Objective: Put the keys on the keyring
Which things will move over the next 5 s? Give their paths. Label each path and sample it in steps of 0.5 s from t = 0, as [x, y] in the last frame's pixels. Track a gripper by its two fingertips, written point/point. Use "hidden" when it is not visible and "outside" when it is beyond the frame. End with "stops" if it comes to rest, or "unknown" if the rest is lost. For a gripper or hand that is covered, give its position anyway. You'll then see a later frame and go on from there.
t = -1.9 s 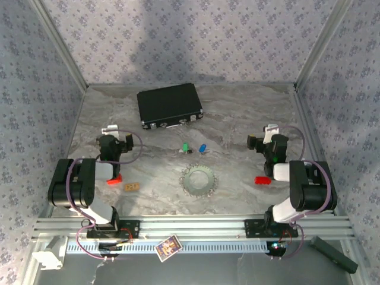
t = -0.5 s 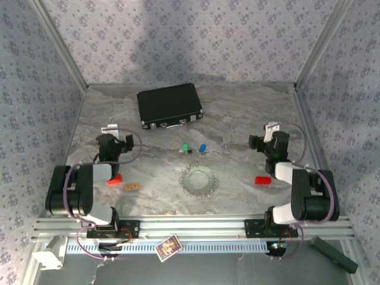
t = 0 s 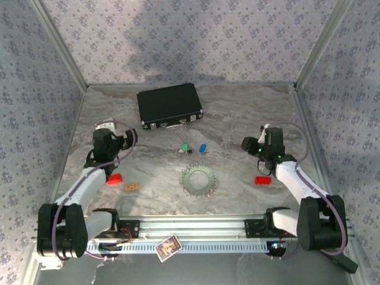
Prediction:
metal keyring disc with small rings: [199, 180] [199, 180] [199, 180] [199, 180] [199, 180] [199, 180] [199, 180] [197, 170] [195, 157] [193, 166] [190, 175]
robot's left gripper: [112, 136]/[132, 131] [151, 159]/[169, 157] [158, 169]/[176, 166] [154, 167]/[172, 163] [152, 168]/[170, 163] [152, 168]/[170, 163] [151, 168]/[169, 163] [149, 166]/[166, 162] [149, 148]/[162, 151] [163, 145]/[172, 156] [178, 158]/[183, 175]
robot's right gripper: [244, 142]/[251, 145] [214, 167]/[222, 166] [195, 163]/[202, 161] [196, 160]/[200, 159] [196, 162]/[200, 161] [198, 162]/[200, 162] [197, 163]/[200, 162] [199, 161]/[199, 161] [195, 151]/[196, 151] [190, 157]/[190, 156] [188, 161]/[188, 161]

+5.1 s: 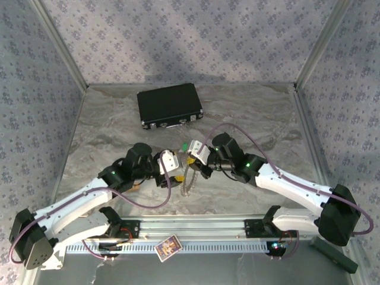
metal keyring disc with small rings: [189, 177] [185, 169] [188, 171] [189, 171] [187, 173] [186, 176] [185, 179] stops
robot's left gripper: [179, 160]/[184, 177] [183, 163]/[187, 181] [185, 167]/[187, 182] [181, 168]/[183, 182] [178, 163]/[182, 172] [182, 166]/[184, 173] [184, 171]/[184, 171] stops
robot's right gripper: [188, 161]/[188, 161] [188, 162]/[188, 162] [188, 160]/[188, 160] [187, 160]/[187, 160] [186, 165]/[186, 165] [185, 168]/[185, 168] [184, 171]/[184, 170] [191, 171]/[193, 164] [188, 175]/[188, 170] [187, 174]/[187, 174] [186, 176]/[186, 176]

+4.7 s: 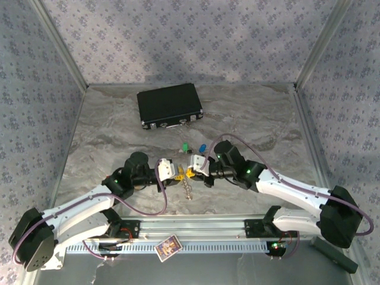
key with blue tag: [203, 149] hidden hidden [203, 149] hidden hidden hidden hidden [207, 168] [202, 171] [197, 176]
robot's right gripper: [187, 174]/[187, 174] [186, 176]/[186, 176] [188, 175]/[188, 168] [210, 153]/[221, 149] [205, 155]/[213, 154] [202, 155]/[207, 153] [201, 152]/[204, 151] [203, 152]/[203, 152] [210, 163]/[210, 163] [204, 163]/[204, 163] [198, 174]/[198, 174]

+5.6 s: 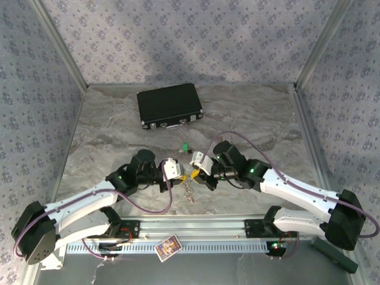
metal keyring disc with small rings: [188, 186] [188, 185] [188, 183] [188, 180] [188, 177] stops
key with blue tag: [192, 179] [191, 181] [191, 179] [191, 175] [190, 173] [189, 172] [189, 170] [190, 169] [192, 168] [192, 167] [188, 169]
robot's left gripper: [186, 176]/[186, 176] [187, 176]/[187, 176] [186, 173]/[186, 173] [185, 171]/[185, 171] [186, 169]/[186, 169] [186, 169]/[186, 169] [186, 167]/[186, 167] stops
robot's right gripper: [192, 176]/[192, 176] [189, 176]/[190, 175] [191, 171]/[191, 171] [191, 169]/[191, 168] [191, 169]/[191, 169] [189, 168]/[189, 168] [190, 166]/[190, 166] [190, 166]/[190, 166] [194, 163]/[194, 163] [194, 164]/[194, 163] [188, 167]/[188, 166]

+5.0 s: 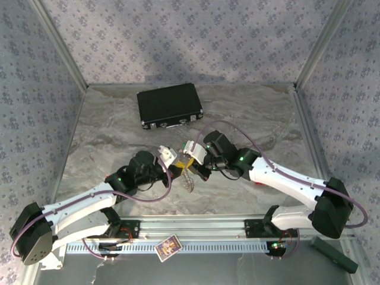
key with blue tag: [188, 169] [188, 168] [189, 167] [191, 167] [191, 170] [188, 176] stops
robot's left gripper: [184, 166]/[184, 166] [185, 166]/[185, 166] [184, 167]/[184, 167] [186, 170]/[186, 170] [185, 170]/[185, 170] [185, 170]/[185, 170] [186, 172]/[186, 172] stops
robot's right gripper: [188, 167]/[188, 166] [189, 164]/[189, 164] [190, 163]/[190, 163] [191, 165]/[191, 165] [194, 163]/[198, 160] [194, 178]/[196, 171] [192, 176]/[193, 171] [192, 176]/[193, 172] [192, 174]/[192, 173] [192, 178]/[193, 172] [190, 175]/[191, 172]

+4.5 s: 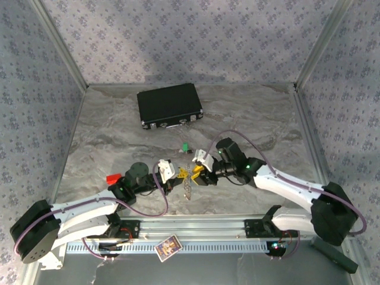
robot's left gripper: [188, 173]/[188, 174] [188, 173]/[188, 173] [187, 166]/[190, 174] [189, 174]/[189, 174] [188, 176]/[188, 176] [189, 173]/[189, 173] [188, 170]/[190, 176] [189, 175]/[189, 177] stops

